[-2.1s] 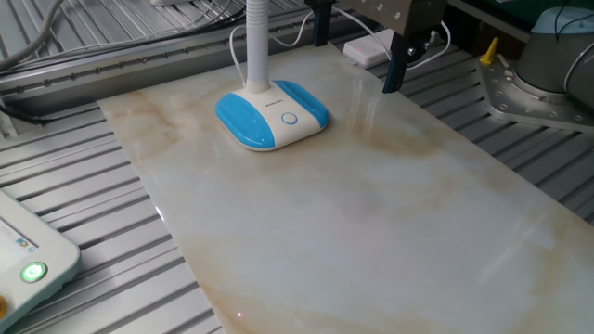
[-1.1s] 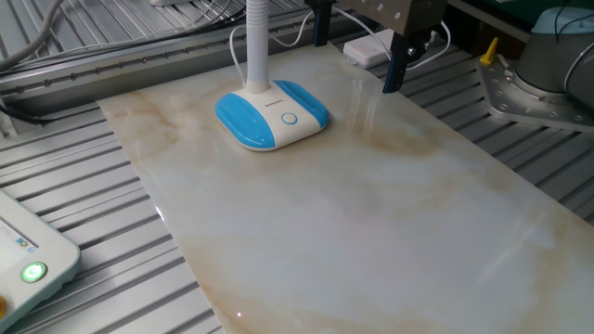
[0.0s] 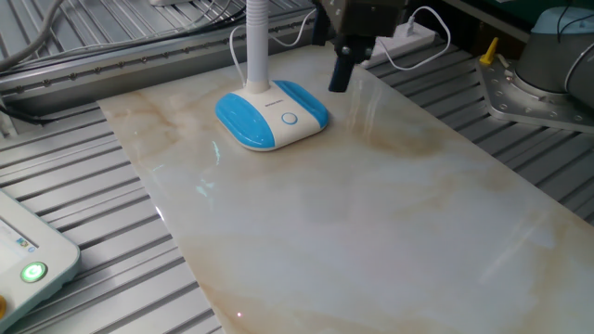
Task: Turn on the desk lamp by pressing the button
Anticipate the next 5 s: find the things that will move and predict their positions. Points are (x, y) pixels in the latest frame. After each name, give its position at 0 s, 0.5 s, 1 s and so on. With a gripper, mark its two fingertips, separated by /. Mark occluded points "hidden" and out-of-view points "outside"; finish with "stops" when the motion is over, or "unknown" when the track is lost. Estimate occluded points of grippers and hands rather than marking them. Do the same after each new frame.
gripper: (331, 61)/(330, 58) (327, 55)/(326, 52) (334, 50)/(333, 47) (332, 43)/(332, 40) (337, 40)/(337, 38) (336, 30)/(336, 28) (334, 23)/(333, 20) (331, 22)/(331, 19) (327, 22)/(327, 19) (319, 20)/(319, 17) (318, 22)/(318, 19)

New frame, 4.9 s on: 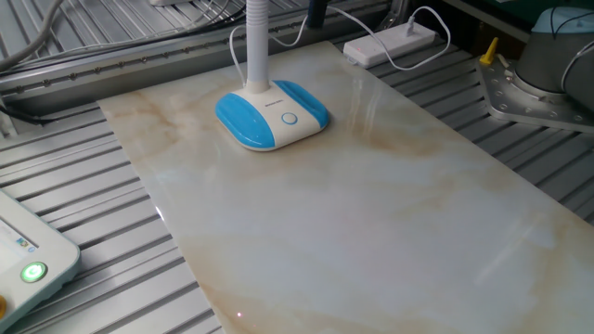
gripper: (318, 22)/(318, 19) (319, 21)/(318, 18) (315, 28)/(314, 25) (307, 45)/(307, 41) (303, 62)/(302, 59) (298, 75)/(298, 72) (297, 83)/(296, 80) (298, 83)/(297, 80) (309, 83)/(308, 79) (312, 80)/(311, 77) (313, 87)/(313, 84)

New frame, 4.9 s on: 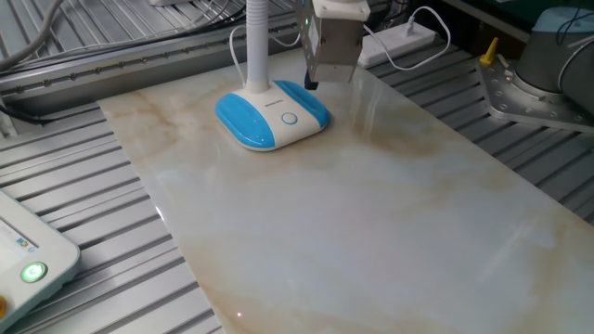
gripper: (314, 82)/(313, 79) (311, 94)/(310, 91) (309, 105)/(308, 101) (304, 109)/(303, 106) (301, 113)/(300, 110) (297, 112)/(297, 109) (295, 113)/(295, 109) (294, 117)/(293, 114) (293, 120)/(293, 117) (296, 115)/(295, 112) (293, 108)/(292, 105)

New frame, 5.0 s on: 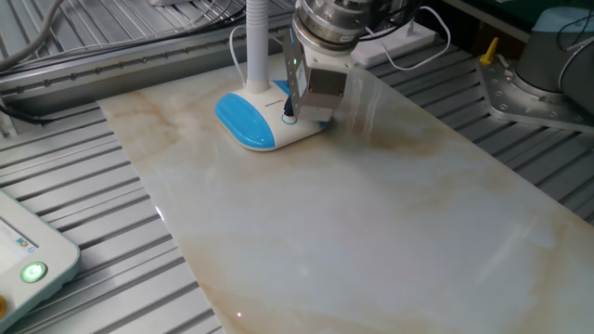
gripper: (292, 109)/(291, 105) (289, 111)/(289, 107) (290, 112)/(289, 109) (290, 112)/(289, 109) (288, 115)/(288, 112) (290, 117)/(290, 113) (298, 108)/(297, 105) (325, 110)/(324, 107) (342, 118)/(341, 116) (346, 116)/(344, 113) (341, 114)/(339, 111)

